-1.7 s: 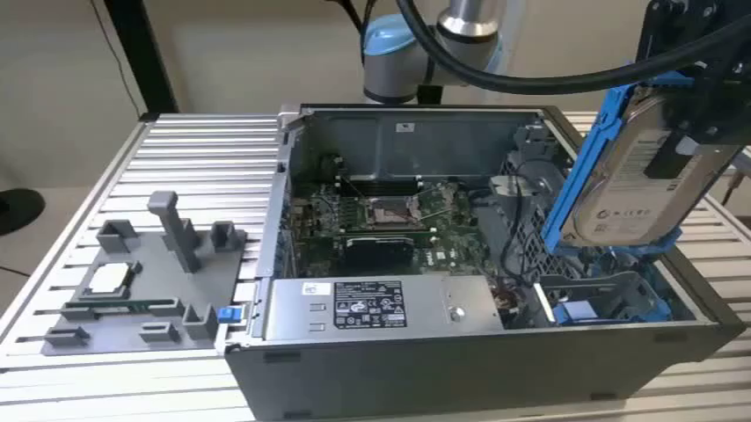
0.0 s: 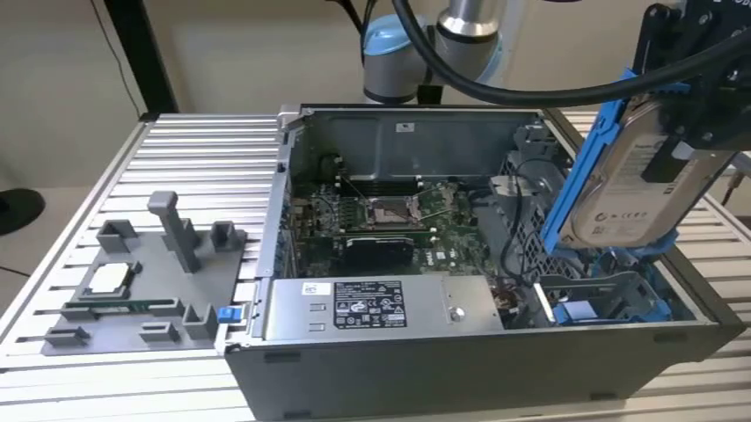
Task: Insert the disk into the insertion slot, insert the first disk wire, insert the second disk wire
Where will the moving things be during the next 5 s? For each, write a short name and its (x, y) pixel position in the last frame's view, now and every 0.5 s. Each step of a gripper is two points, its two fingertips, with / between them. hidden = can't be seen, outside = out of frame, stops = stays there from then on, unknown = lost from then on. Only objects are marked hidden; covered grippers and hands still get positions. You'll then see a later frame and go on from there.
hard disk in blue caddy: (641, 170) (643, 172) (646, 175) (649, 177) (649, 177) (648, 179) (648, 183) (649, 193) (650, 202) (649, 211) (646, 215)
gripper: (643, 168)/(643, 168) (647, 171)/(647, 171) (652, 174)/(652, 174) (653, 175)/(653, 175) (654, 176)/(654, 176) (653, 177)/(653, 177) (652, 182)/(652, 182) (655, 191)/(655, 191) (657, 202)/(657, 202) (655, 210)/(655, 210) (648, 214)/(648, 214)

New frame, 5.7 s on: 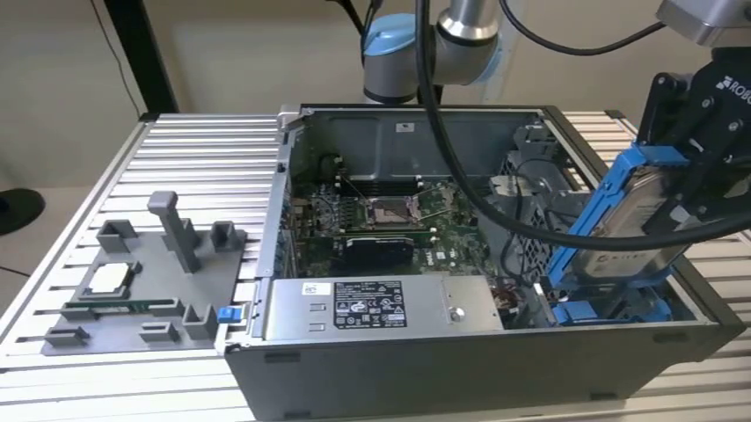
hard disk in blue caddy: (641, 222) (636, 227) (632, 233) (630, 237) (629, 239) (627, 242) (625, 245) (628, 242) stops
gripper: (643, 218)/(643, 218) (638, 222)/(638, 222) (634, 227)/(634, 227) (634, 231)/(634, 231) (633, 235)/(633, 235) (629, 241)/(629, 241) (628, 241)/(628, 241) (631, 235)/(631, 235) stops

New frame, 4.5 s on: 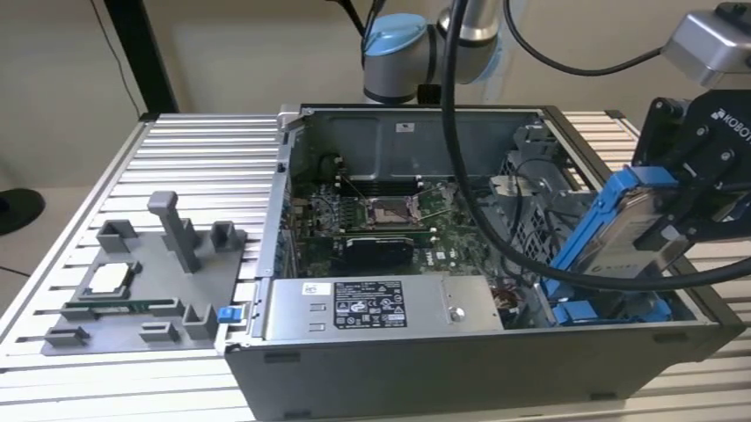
hard disk in blue caddy: (634, 237) (632, 240) (629, 244) (624, 249) (623, 249) (628, 240) (633, 232) (636, 237) (639, 242) (642, 247) (643, 250)
gripper: (635, 233)/(635, 233) (634, 237)/(634, 237) (631, 240)/(631, 240) (627, 244)/(627, 244) (625, 244)/(625, 244) (629, 237)/(629, 237) (635, 226)/(635, 226) (634, 225)/(634, 225) (645, 232)/(645, 232) (653, 247)/(653, 247) (646, 250)/(646, 250)

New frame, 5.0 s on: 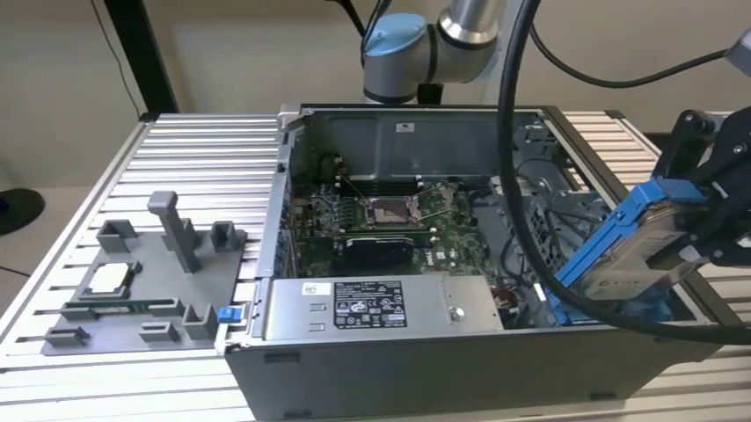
hard disk in blue caddy: (643, 250) (636, 243) (635, 239) (638, 237) (636, 239) (635, 243) (634, 247) (631, 250) stops
gripper: (646, 250)/(646, 250) (638, 243)/(638, 243) (638, 236)/(638, 236) (644, 236)/(644, 236) (643, 238)/(643, 238) (638, 241)/(638, 241) (637, 245)/(637, 245) (631, 248)/(631, 248) stops

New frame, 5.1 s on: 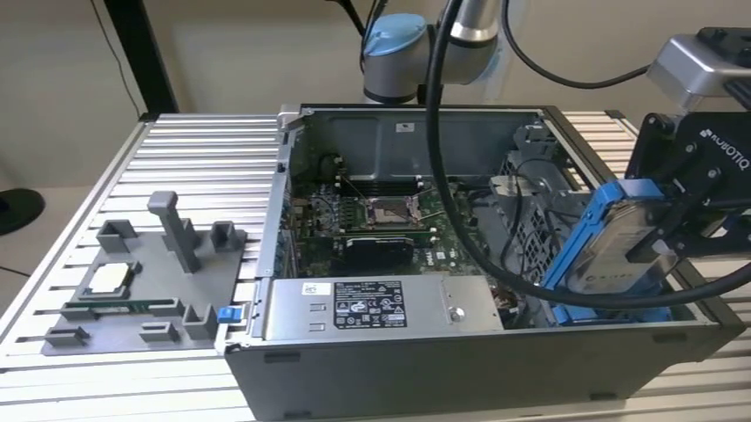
hard disk in blue caddy: (625, 249) (620, 253) (614, 258) (610, 263) (607, 266) (590, 290) (577, 307) stops
gripper: (627, 245)/(627, 245) (622, 251)/(622, 251) (617, 257)/(617, 257) (612, 263)/(612, 263) (610, 265)/(610, 265) (599, 221)/(642, 299) (606, 209)/(652, 288) (601, 197)/(645, 272) (594, 186)/(636, 256) stops

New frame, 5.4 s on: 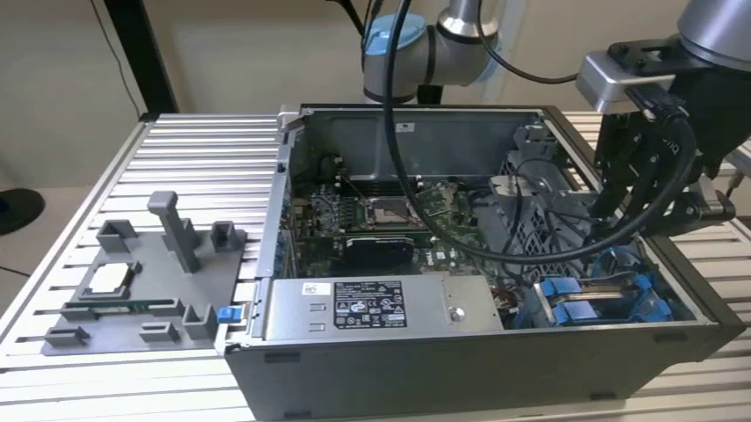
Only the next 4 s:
gripper: (592, 187)/(635, 255) (589, 189)/(632, 258) (586, 190)/(629, 258) (587, 189)/(630, 257) (586, 188)/(630, 255) (586, 188)/(629, 255) (586, 188)/(630, 255) (600, 228)/(600, 228) (600, 228)/(600, 228)

